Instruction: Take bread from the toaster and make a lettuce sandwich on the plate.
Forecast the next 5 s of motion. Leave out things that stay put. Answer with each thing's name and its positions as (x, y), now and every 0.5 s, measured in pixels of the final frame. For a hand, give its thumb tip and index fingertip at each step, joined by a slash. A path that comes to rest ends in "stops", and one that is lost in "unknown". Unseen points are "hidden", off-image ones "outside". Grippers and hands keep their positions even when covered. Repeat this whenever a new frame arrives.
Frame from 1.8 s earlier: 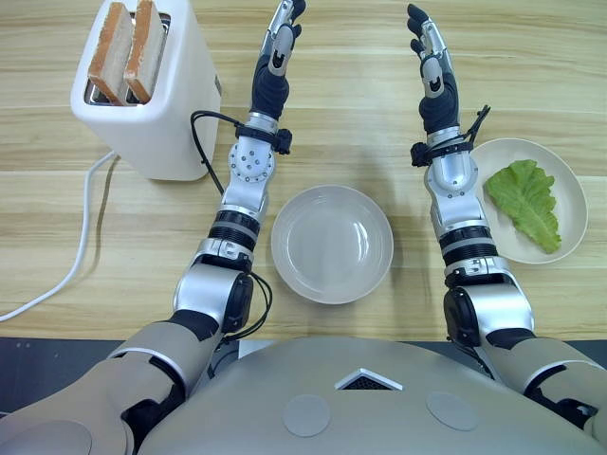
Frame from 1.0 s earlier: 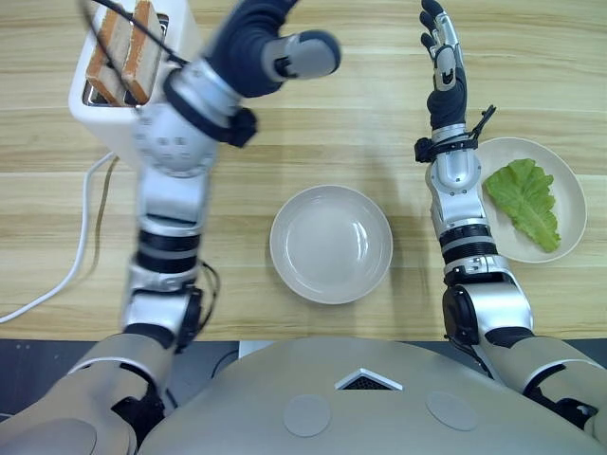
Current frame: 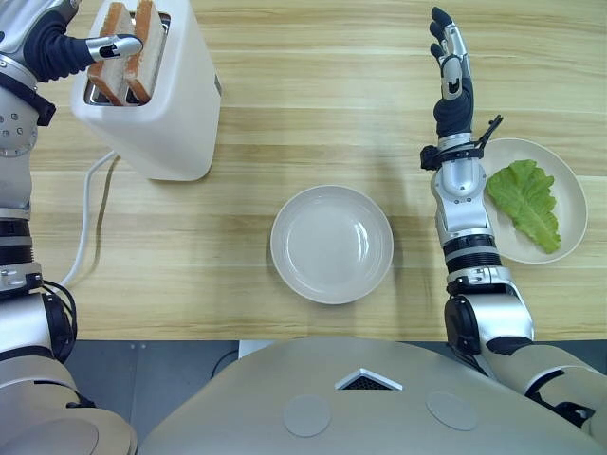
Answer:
slice of white bread: (117, 61) (117, 61) (112, 61) (113, 62) (115, 64) (110, 58) (102, 47) (116, 55) (211, 113) (305, 171) (320, 206)
left robot hand: (140, 45)/(104, 0) (130, 41)/(100, 0) (115, 44)/(100, 16) (119, 50)/(103, 20) (123, 56)/(107, 24) (114, 44)/(96, 17) (99, 23)/(80, 4) (113, 26)/(98, 12) (204, 82)/(208, 74) (296, 139)/(318, 136) (300, 143)/(333, 118)
right robot hand: (452, 58)/(434, 9) (462, 66)/(447, 18) (464, 67)/(450, 19) (465, 68)/(451, 21) (465, 70)/(452, 22) (465, 70)/(452, 23) (464, 70)/(452, 24) (462, 69)/(450, 25) (466, 59)/(454, 15) (470, 49)/(457, 5) (489, 77)/(494, 27)

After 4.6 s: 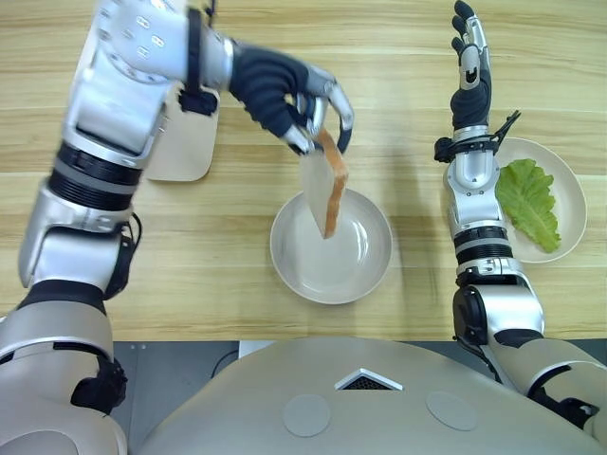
slice of white bread: (323, 183) (320, 212) (316, 241) (314, 259) stops
left robot hand: (314, 151)/(340, 149) (296, 141)/(332, 111) (279, 131)/(323, 72) (261, 122)/(309, 44) (244, 113)/(286, 31) (241, 113)/(286, 30) (231, 118)/(276, 33) stops
right robot hand: (470, 46)/(458, 3) (493, 85)/(503, 33) (516, 123)/(548, 64) (530, 156)/(568, 99) (529, 181)/(550, 141) (524, 188)/(537, 155) (536, 180)/(534, 166) (535, 176)/(538, 154) (506, 170)/(526, 125) (506, 178)/(515, 145) (510, 183)/(515, 152)

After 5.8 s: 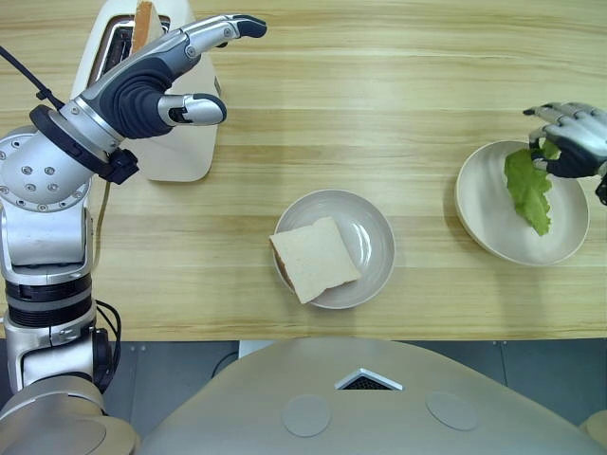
slice of white bread: (314, 259) (314, 259) (314, 259) (314, 259) (314, 259) (332, 254) (335, 249) stops
green lettuce leaf: (529, 184) (454, 215) (379, 247) (345, 263) (322, 253) (335, 250) (337, 246) stops
left robot hand: (225, 111)/(265, 29) (238, 108)/(278, 32) (252, 105)/(291, 35) (264, 102)/(306, 32) (273, 100)/(316, 28) (280, 95)/(324, 24) (282, 85)/(324, 21) (257, 37)/(285, 0) (199, 20)/(203, 0) (169, 24)/(152, 0) (159, 41)/(142, 12)
right robot hand: (536, 164)/(534, 151) (461, 199)/(452, 188) (385, 233)/(371, 225) (339, 250)/(325, 242) (305, 242)/(292, 235) (308, 289)/(278, 246) (330, 252)/(292, 194) (398, 131)/(384, 62) (399, 128)/(402, 63) (393, 138)/(405, 72) (394, 145)/(408, 81)

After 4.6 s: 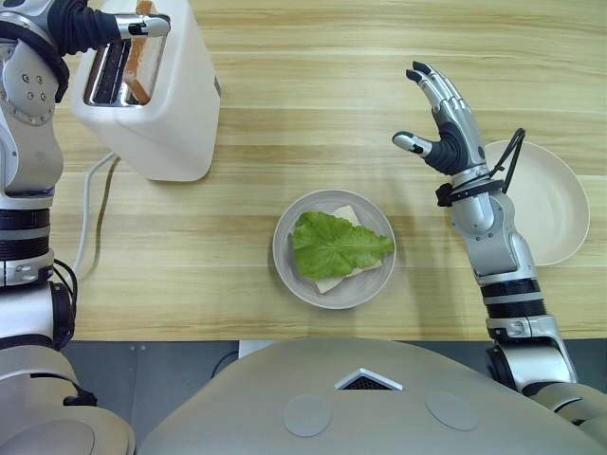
slice of white bread: (148, 59) (147, 58) (146, 58) (151, 59) (149, 54) (138, 36) (127, 11) (144, 1) (266, 79) (332, 220) (320, 220)
left robot hand: (169, 25)/(152, 0) (157, 45)/(139, 15) (146, 66)/(127, 30) (154, 66)/(136, 35) (153, 54)/(135, 28) outside outside outside (293, 61)/(296, 41) (333, 187)/(336, 176) (308, 189)/(307, 179)
right robot hand: (395, 138)/(407, 73) (393, 147)/(408, 83) (392, 155)/(409, 93) (389, 161)/(406, 100) (389, 163)/(407, 105) (390, 162)/(408, 107) (391, 157)/(408, 105) (397, 151)/(413, 102) (408, 143)/(424, 95) (407, 140)/(421, 88) (404, 138)/(416, 84)

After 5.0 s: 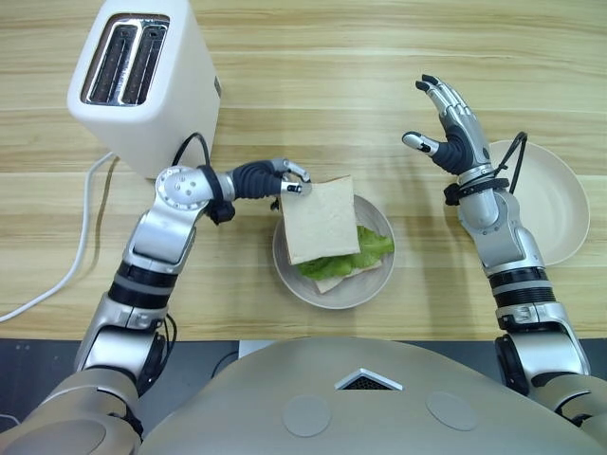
slice of white bread: (335, 249) (347, 258) (347, 258) (346, 257) (346, 256) (345, 256) (345, 255) (344, 255) (347, 255) (357, 244) (357, 244)
slice of white bread: (320, 220) (330, 253) (341, 245) (346, 247) (351, 249) (352, 252) (352, 254) (351, 256) (354, 260) (360, 243) (360, 242)
green lettuce leaf: (337, 246) (350, 254) (350, 254) (348, 253) (345, 252) (344, 251) (343, 251) (343, 250) (346, 249) (355, 237) (355, 237)
grey plate: (334, 249) (347, 257) (347, 257) (346, 256) (345, 256) (344, 256) (344, 255) (343, 255) (347, 257) (357, 246) (357, 246)
left robot hand: (308, 189)/(307, 179) (319, 221)/(320, 210) (331, 214)/(331, 203) (337, 217)/(336, 206) (343, 220)/(341, 209) (348, 223)/(344, 211) (352, 225)/(345, 212) (357, 228)/(347, 214) (367, 232)/(362, 191) (354, 149)/(374, 64) (312, 250)/(322, 224)
right robot hand: (404, 138)/(416, 84) (392, 136)/(402, 81) (379, 139)/(387, 87) (435, 244)/(387, 182) (490, 348)/(386, 278) (490, 373)/(377, 305) (452, 347)/(363, 287) (414, 320)/(348, 270) (395, 297)/(340, 253) (391, 245)/(334, 206) (461, 306)/(439, 294)

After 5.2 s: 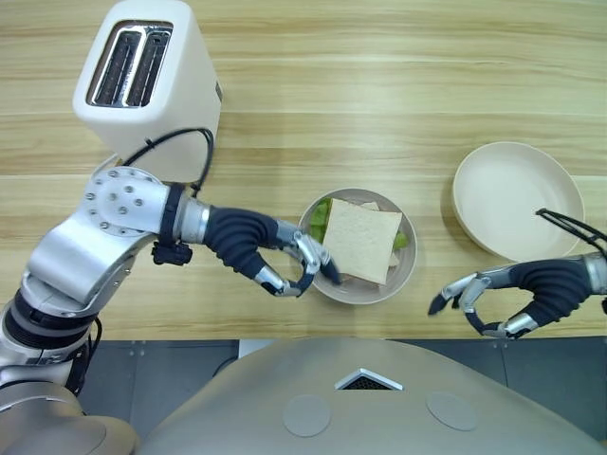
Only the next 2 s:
slice of white bread: (357, 244) (357, 244) (348, 206) (341, 135) (335, 79)
slice of white bread: (360, 242) (360, 242) (351, 202) (342, 128) (335, 69)
green lettuce leaf: (355, 237) (355, 237) (345, 196) (340, 125) (337, 68)
grey plate: (357, 246) (357, 246) (348, 205) (341, 133) (336, 76)
left robot hand: (296, 290)/(302, 287) (259, 335)/(267, 330) (314, 294)/(322, 289) (338, 219)/(354, 222) (358, 158)/(378, 168)
right robot hand: (489, 331)/(481, 330) (429, 337)/(420, 333) (372, 299)/(361, 295) (415, 225)/(358, 209) (450, 166)/(355, 140)

